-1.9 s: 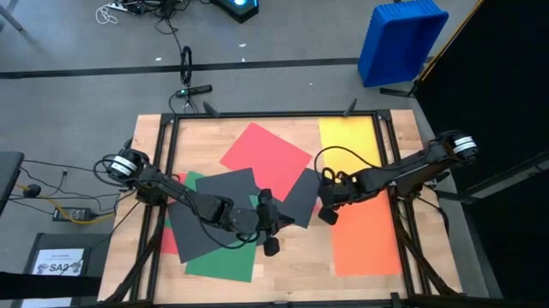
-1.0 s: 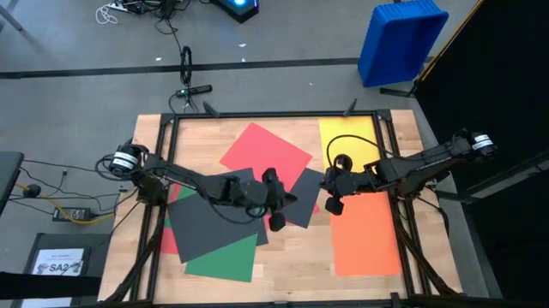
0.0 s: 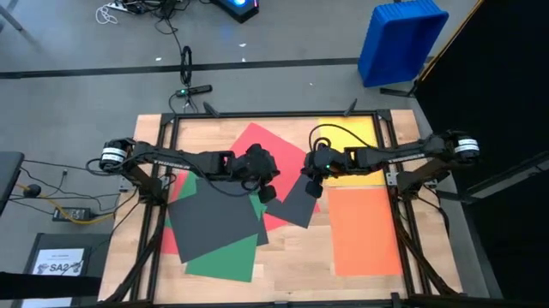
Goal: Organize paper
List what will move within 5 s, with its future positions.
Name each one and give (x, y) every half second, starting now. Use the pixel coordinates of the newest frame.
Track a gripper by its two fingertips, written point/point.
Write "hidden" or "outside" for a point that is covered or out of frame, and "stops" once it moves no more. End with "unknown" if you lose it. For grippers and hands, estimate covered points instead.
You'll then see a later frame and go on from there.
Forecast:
black paper sheet: (280, 189) (280, 189) (280, 189) (280, 189) (280, 189) (280, 189) (280, 189) (280, 189) (275, 193) (271, 198) (267, 202)
red paper sheet: (279, 187) (279, 187) (279, 187) (279, 187) (279, 187) (279, 187) (279, 187) (279, 187) (275, 191) (272, 195) (269, 198)
robot's left gripper: (280, 172)/(280, 172) (273, 157)/(273, 157) (258, 153)/(258, 153) (263, 157)/(263, 157) (268, 151)/(268, 151) (271, 161)/(271, 161) (256, 167)/(256, 167) (243, 174)/(243, 174) (235, 185)/(235, 185) (236, 191)/(236, 191) (236, 192)/(236, 192)
robot's right gripper: (301, 172)/(301, 172) (287, 176)/(287, 176) (281, 170)/(282, 169) (282, 178)/(282, 178) (276, 169)/(276, 168) (276, 182)/(276, 181) (292, 169)/(292, 166) (311, 167)/(311, 167) (313, 173)/(313, 173) (307, 186)/(307, 186) (293, 202)/(293, 202)

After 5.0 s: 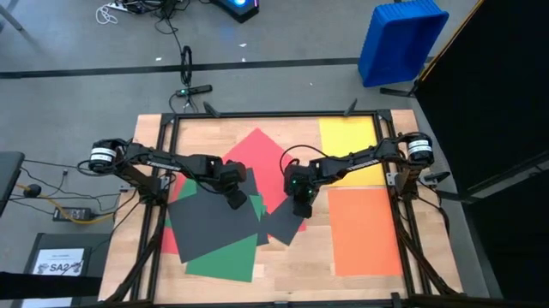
black paper sheet: (267, 202) (267, 202) (264, 203) (258, 207) (257, 208) (253, 211) stops
red paper sheet: (269, 198) (269, 198) (268, 200) (265, 202) (265, 202) (262, 205) stops
robot's left gripper: (236, 192)/(236, 192) (237, 192)/(237, 192) (237, 191)/(237, 191) (240, 189)/(240, 189) (240, 189)/(240, 189) (239, 183)/(239, 183) (239, 170)/(239, 170) (239, 152)/(239, 152) (240, 157)/(240, 157) (246, 165)/(246, 165) (251, 166)/(251, 166)
robot's right gripper: (293, 202)/(293, 202) (305, 191)/(305, 191) (294, 203)/(294, 203) (299, 194)/(299, 194) (310, 198)/(310, 198) (293, 218)/(293, 218) (295, 209)/(295, 209) (297, 181)/(298, 176) (301, 185)/(303, 177) (294, 191)/(297, 183) (288, 193)/(290, 186)

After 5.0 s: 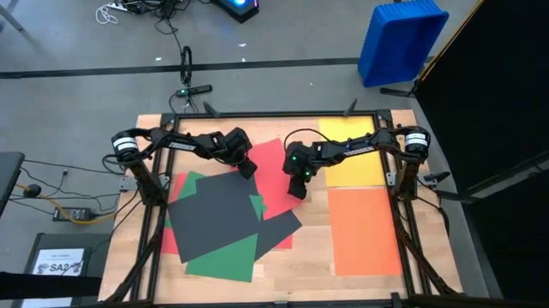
robot's right gripper: (288, 193)/(290, 186) (284, 198)/(285, 191) (296, 216)/(296, 208) (297, 211)/(296, 201) (301, 212)/(298, 203) (292, 211)/(289, 200) (289, 217)/(286, 206) (290, 224)/(286, 210) (289, 215)/(287, 202) (287, 210)/(286, 198) (286, 205)/(285, 192)

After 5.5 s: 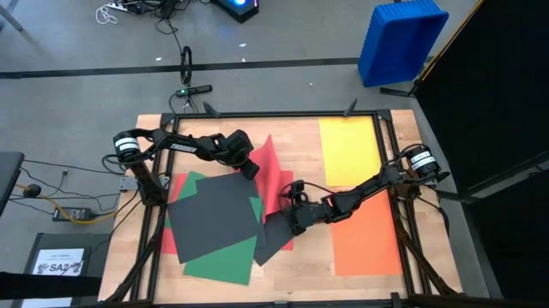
red paper sheet: (259, 180) (261, 181) (263, 182) (264, 183) (265, 180) (265, 177) (266, 175) (270, 173) (276, 170) (282, 164) (289, 159)
robot's left gripper: (254, 169)/(254, 169) (254, 169)/(254, 169) (254, 169)/(254, 169) (254, 169)/(254, 169) (261, 165)/(262, 166) (268, 166)/(270, 173) (272, 181)/(275, 189) (275, 188)/(278, 196) (276, 200)/(280, 211) (276, 197)/(282, 210) (277, 207)/(282, 220)
robot's right gripper: (279, 210)/(278, 197) (276, 205)/(276, 192) (282, 206)/(280, 196) (283, 206)/(282, 200) (283, 203)/(283, 203) (286, 196)/(286, 196) (285, 190)/(285, 190) (287, 189)/(287, 189) (291, 187)/(291, 187) (300, 175)/(300, 175) (300, 180)/(300, 180)

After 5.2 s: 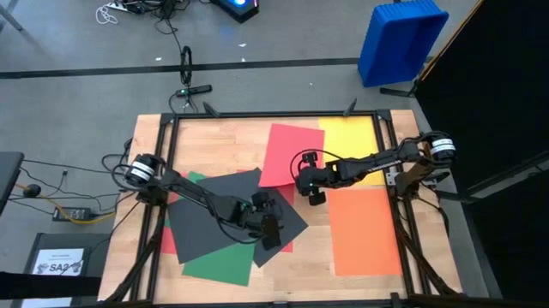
black paper sheet: (256, 216) (256, 216) (254, 219) (252, 221) (252, 221) (249, 220) (243, 219) (237, 219) stops
red paper sheet: (263, 210) (263, 210) (261, 212) (260, 213) (261, 213) (256, 213) (249, 214) (241, 215) stops
robot's left gripper: (280, 213)/(283, 226) (287, 221)/(289, 231) (275, 224)/(276, 228) (270, 226)/(271, 228) (272, 221)/(272, 223) (286, 204)/(286, 206) (274, 196)/(274, 197) (251, 187)/(252, 189) (265, 184)/(266, 185) (272, 183)/(274, 188) (279, 187)/(281, 193)
robot's right gripper: (301, 177)/(301, 177) (300, 172)/(300, 172) (299, 173)/(299, 173) (299, 176)/(299, 176) (297, 174)/(297, 174) (297, 166)/(297, 166) (297, 166)/(297, 166) (297, 169)/(297, 169) (297, 182)/(297, 182) (303, 178)/(303, 178) (301, 187)/(301, 187)

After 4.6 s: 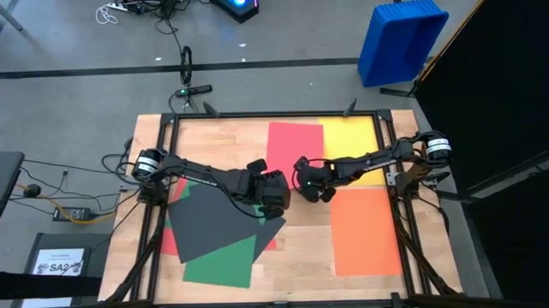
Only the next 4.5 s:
robot's left gripper: (272, 182)/(274, 187) (282, 192)/(283, 198) (282, 183)/(284, 196) (280, 178)/(282, 190) (267, 171)/(272, 183) (269, 176)/(271, 188) (269, 175)/(269, 187) (271, 171)/(272, 182) (271, 175)/(271, 177) (270, 174)/(270, 174)
robot's right gripper: (303, 180)/(303, 180) (301, 185)/(301, 185) (299, 182)/(299, 182) (297, 180)/(297, 180) (295, 180)/(295, 180) (292, 177)/(292, 177) (291, 175)/(291, 175) (290, 176)/(290, 176) (291, 176)/(291, 176) (299, 175)/(299, 175)

